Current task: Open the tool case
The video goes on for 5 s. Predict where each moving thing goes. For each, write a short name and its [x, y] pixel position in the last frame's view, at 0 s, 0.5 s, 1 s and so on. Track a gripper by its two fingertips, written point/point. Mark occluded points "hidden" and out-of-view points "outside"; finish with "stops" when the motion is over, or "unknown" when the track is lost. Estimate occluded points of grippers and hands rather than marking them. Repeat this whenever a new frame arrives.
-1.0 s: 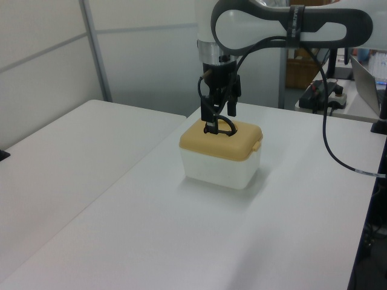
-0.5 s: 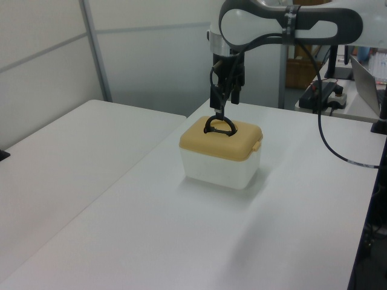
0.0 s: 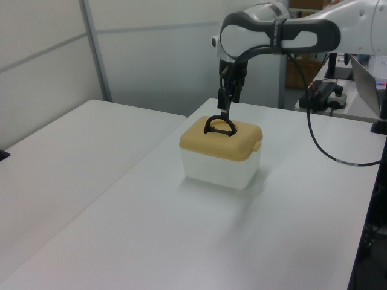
tan lid with black handle: [221, 137] [221, 137] [221, 137] [221, 137] [221, 137] [218, 133] [206, 137] [182, 169] [182, 207] [181, 228] [179, 231]
gripper: [236, 102]/[226, 117] [233, 113]/[221, 126] [235, 115]/[225, 126] [224, 120]/[216, 129] [220, 127]/[218, 129] [220, 125]/[219, 126] [208, 117]/[207, 118] [179, 153]/[177, 154] [178, 194]/[177, 195] [178, 215]/[177, 216] [178, 218]/[177, 220]

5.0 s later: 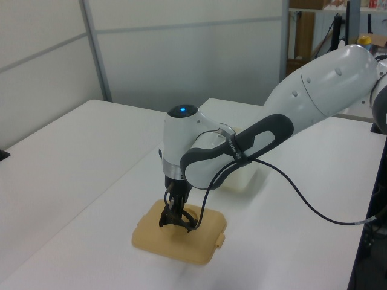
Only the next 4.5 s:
gripper: [178, 218]/[177, 220] [182, 197]/[173, 210] [213, 131]/[200, 148] [233, 112]/[220, 128] [235, 106]/[221, 122] [234, 107]/[220, 124] [233, 117]/[220, 134] stops

